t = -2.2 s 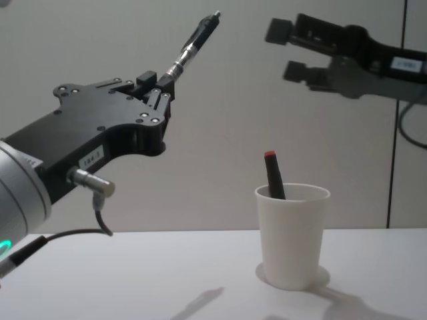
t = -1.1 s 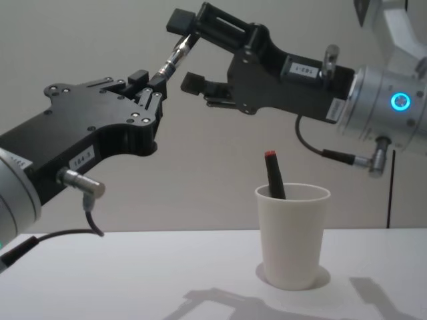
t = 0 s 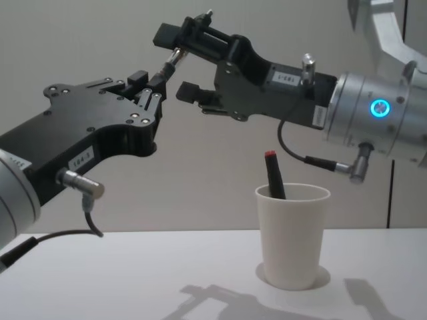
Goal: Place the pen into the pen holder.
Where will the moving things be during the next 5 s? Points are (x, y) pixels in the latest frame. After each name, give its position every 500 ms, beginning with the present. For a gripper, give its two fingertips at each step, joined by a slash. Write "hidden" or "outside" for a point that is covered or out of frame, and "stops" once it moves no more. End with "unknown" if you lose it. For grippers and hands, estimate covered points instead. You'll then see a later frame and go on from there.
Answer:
black and silver pen: (167, 69) (167, 69) (167, 69) (167, 71) (168, 72) (168, 72) (171, 78) (175, 86) (176, 87) (188, 84) (202, 81)
left gripper: (141, 79)/(159, 83) (141, 79)/(159, 83) (141, 79)/(159, 83) (141, 79)/(159, 84) (142, 80)/(160, 84) (142, 80)/(160, 85) (135, 78)/(169, 88) (123, 73)/(184, 91) (115, 71)/(192, 95) stops
right gripper: (158, 35)/(181, 91) (155, 28)/(178, 85) (156, 30)/(174, 78) (161, 40)/(174, 67) (164, 46)/(176, 63) (164, 46)/(176, 63) (165, 47)/(174, 64) (165, 48)/(171, 64) (165, 48)/(171, 63) (177, 47)/(182, 62) (192, 45)/(197, 60)

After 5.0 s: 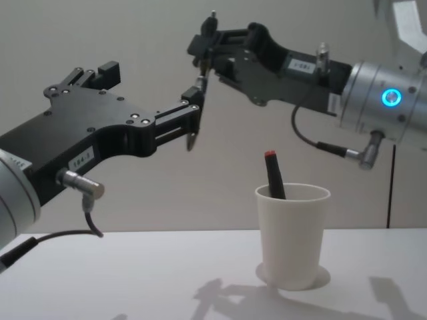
black and silver pen: (202, 81) (247, 58) (301, 48) (327, 64) (323, 86) (305, 100) (288, 119) (276, 158) (264, 198) (286, 221) (286, 221)
black marker with red end: (281, 213) (281, 213) (281, 213) (281, 213) (281, 213) (281, 213) (281, 213) (281, 213) (280, 213) (296, 213) (296, 213)
right gripper: (192, 45)/(197, 60) (239, 25)/(244, 39) (293, 18)/(298, 31) (319, 36)/(324, 46) (314, 59)/(320, 67) (295, 73)/(301, 81) (279, 86)/(286, 92) (276, 89)/(286, 97) (272, 92)/(286, 102) (265, 89)/(292, 106) (266, 82)/(299, 102)

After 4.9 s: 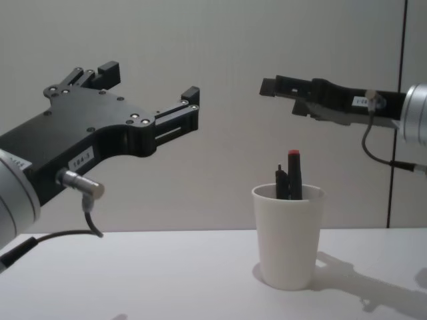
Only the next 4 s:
left gripper: (113, 71)/(193, 95) (113, 71)/(193, 95) (119, 81)/(196, 105) (127, 96)/(200, 119) (144, 130)/(209, 150) (149, 143)/(211, 162) stops
right gripper: (264, 87)/(296, 107) (278, 60)/(311, 80) (315, 31)/(353, 47) (346, 15)/(387, 28) (347, 54)/(390, 63) (353, 106)/(402, 107) (362, 149)/(419, 144) (368, 174)/(426, 164) (368, 176)/(426, 166)

